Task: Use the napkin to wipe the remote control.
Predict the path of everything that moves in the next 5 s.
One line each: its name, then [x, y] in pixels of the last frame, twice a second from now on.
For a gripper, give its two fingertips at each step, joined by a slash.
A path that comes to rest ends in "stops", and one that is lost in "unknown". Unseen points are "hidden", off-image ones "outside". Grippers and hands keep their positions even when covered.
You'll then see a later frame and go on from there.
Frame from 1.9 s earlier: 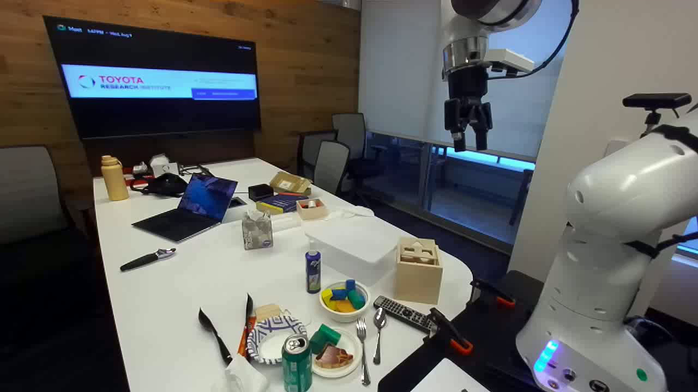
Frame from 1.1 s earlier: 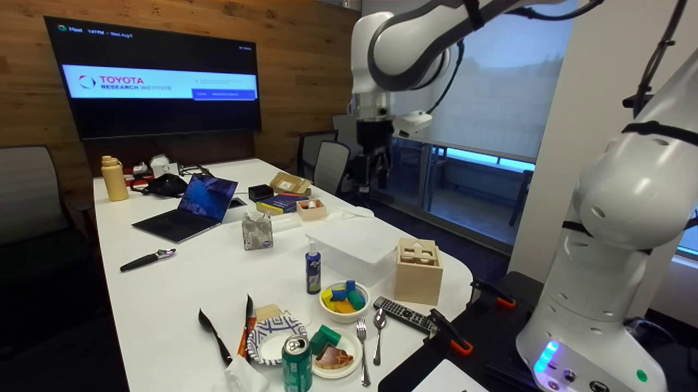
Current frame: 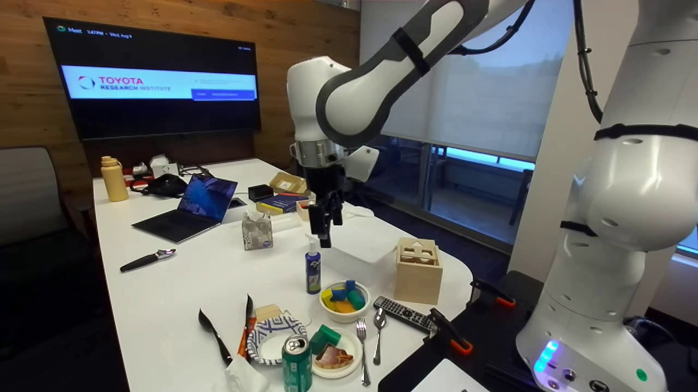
white paper napkin: [240, 379] [240, 379] [240, 379] [240, 379] [240, 380] [240, 382] [240, 382] [217, 372] [239, 347] [293, 326] [346, 305]
gripper: [335, 225]/[325, 246] [268, 280]/[257, 312] [232, 356]/outside [222, 389]/outside outside outside outside [195, 390]/[194, 390] [221, 331]/[221, 331] [292, 303]/[292, 303] [347, 276]/[347, 276]

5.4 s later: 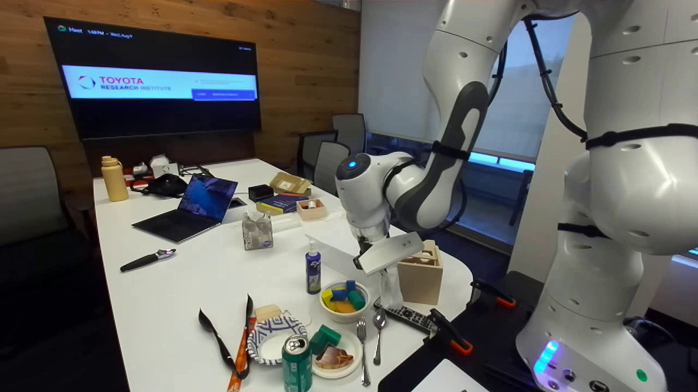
white paper napkin: [389, 289] [387, 288] [385, 290] [384, 297] [380, 302] [378, 310] [378, 310] [378, 301] [378, 294] [380, 300] [378, 309]
gripper: [381, 273]/[381, 273] [385, 272]/[385, 272] [375, 276]/[375, 276] [380, 282]/[380, 282] [376, 288]/[376, 288] [380, 298]/[380, 298] [380, 306]/[379, 306] [374, 293]/[374, 293] [369, 277]/[369, 277] [375, 285]/[375, 285] [366, 295]/[365, 295]

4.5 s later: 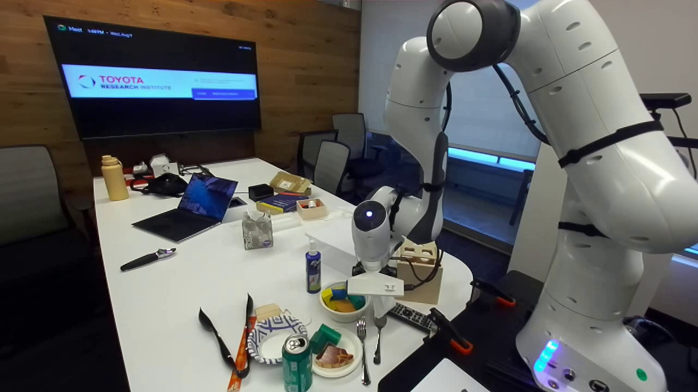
white paper napkin: [381, 301] [378, 310] [374, 310] [369, 310] [370, 305] [387, 309] [386, 326] [384, 333] [381, 333] stops
gripper: [375, 286]/[374, 286] [366, 296]/[366, 296] [370, 301]/[370, 301] [361, 298]/[361, 298] [368, 289]/[367, 288] [387, 292]/[387, 292] [388, 314]/[388, 314] [386, 324]/[385, 324] [391, 325]/[391, 324] [387, 312]/[386, 312] [387, 305]/[386, 305]

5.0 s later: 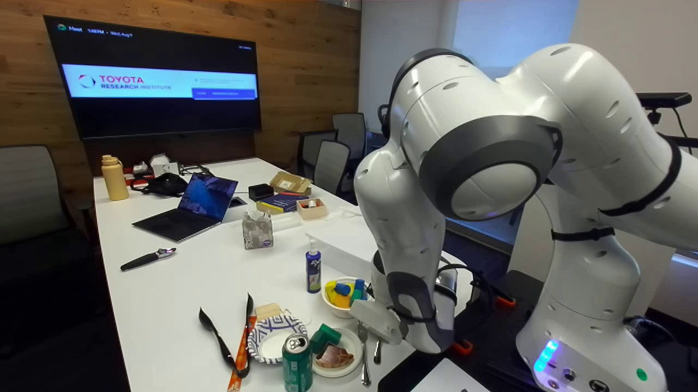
white paper napkin: [377, 329] [377, 325] [377, 318] [378, 317] [378, 317] [378, 308] [362, 305] [303, 317] [249, 338] [245, 385] [250, 388]
gripper: [387, 305]/[386, 305] [382, 302]/[382, 302] [380, 293]/[380, 293] [379, 294]/[379, 293] [379, 300]/[379, 300] [374, 292]/[374, 291] [367, 278]/[366, 278] [310, 274]/[309, 274] [234, 316]/[233, 316] [238, 359]/[233, 361] [251, 354]/[225, 368]

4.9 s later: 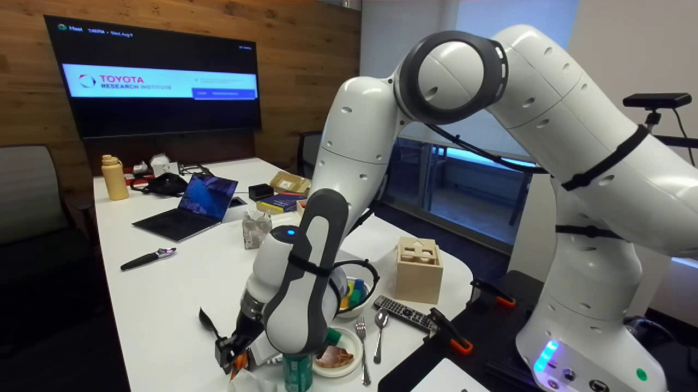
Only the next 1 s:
gripper: [250, 356]/[227, 368] [258, 327]/[223, 346] [302, 267]/[272, 287]

